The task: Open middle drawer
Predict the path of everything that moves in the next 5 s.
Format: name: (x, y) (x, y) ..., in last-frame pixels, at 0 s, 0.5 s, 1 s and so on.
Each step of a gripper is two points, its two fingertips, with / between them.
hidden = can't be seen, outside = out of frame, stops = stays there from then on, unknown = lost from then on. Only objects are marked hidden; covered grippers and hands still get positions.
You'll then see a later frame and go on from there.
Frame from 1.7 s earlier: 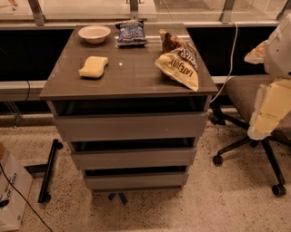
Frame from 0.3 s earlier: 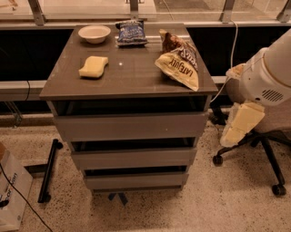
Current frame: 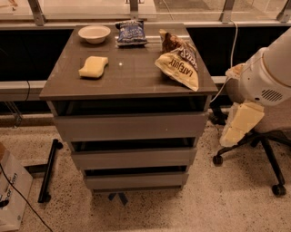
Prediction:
robot gripper: (226, 73)/(225, 145) (207, 86)/(200, 153) (191, 98)/(180, 158) (186, 102)/(173, 158) (182, 109)/(169, 161) (179, 117)/(166, 167) (176, 126)/(162, 172) (173, 136)/(162, 177) (174, 140)/(162, 180) (175, 143)/(163, 181) (176, 141)/(165, 179)

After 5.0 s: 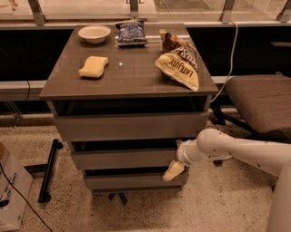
robot gripper: (176, 141)/(165, 179) (177, 143)/(166, 181) (177, 145)/(167, 182) (177, 145)/(168, 173) (176, 146)/(170, 164) (176, 147)/(169, 166) (175, 149)/(169, 168) (176, 148)/(168, 169) (176, 148)/(167, 180) (175, 148)/(167, 184) (172, 146)/(166, 171)

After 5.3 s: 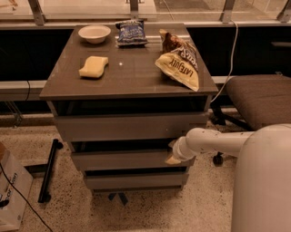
gray drawer: (134, 154) (134, 154) (134, 154) (134, 154) (134, 154) (134, 155) (134, 159) (134, 161) (134, 163) (134, 164) (134, 166)
robot gripper: (169, 145)/(165, 162) (170, 142)/(165, 165) (173, 139)/(166, 173) (174, 142)/(166, 178) (173, 144)/(165, 179) (173, 148)/(165, 175) (172, 156)/(168, 169) (172, 159)/(168, 172) (174, 159)/(170, 185) (178, 159)/(173, 199) (180, 162)/(175, 203)

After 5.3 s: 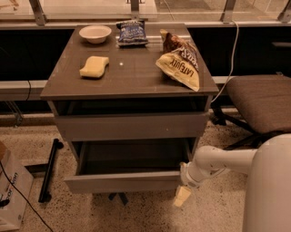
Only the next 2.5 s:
gray drawer: (134, 166) (134, 167) (134, 169) (134, 171) (134, 175) (135, 178)
robot gripper: (181, 164)/(176, 205) (181, 166)/(174, 198) (179, 173)/(175, 187) (179, 178)/(176, 192) (181, 185)/(180, 200) (182, 191)/(182, 207)

